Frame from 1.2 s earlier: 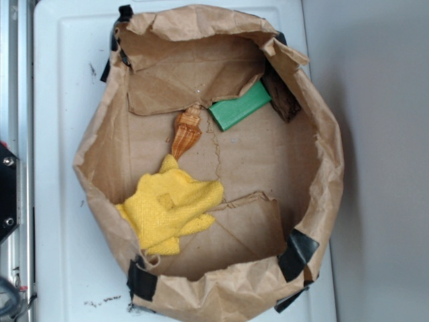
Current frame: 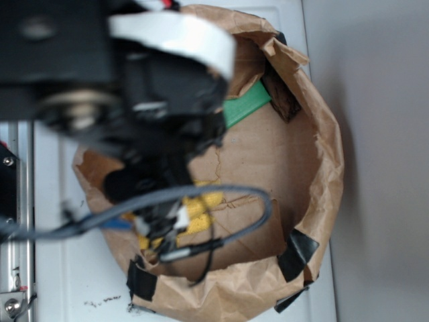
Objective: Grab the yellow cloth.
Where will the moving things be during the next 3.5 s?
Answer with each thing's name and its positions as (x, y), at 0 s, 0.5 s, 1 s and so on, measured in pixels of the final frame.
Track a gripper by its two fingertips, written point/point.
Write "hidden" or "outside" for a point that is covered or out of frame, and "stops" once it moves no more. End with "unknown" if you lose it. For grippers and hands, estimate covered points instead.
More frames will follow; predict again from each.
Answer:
yellow cloth: (168, 207) (168, 207) (168, 207) (168, 207) (168, 207) (166, 207) (158, 203) (147, 194)
black robot gripper: (161, 205)/(156, 127) (181, 188)/(175, 115) (210, 184)/(202, 116) (215, 211)/(209, 144) (204, 231)/(198, 167) (201, 227)/(194, 180) (189, 206)/(188, 193) (186, 190)/(186, 178)

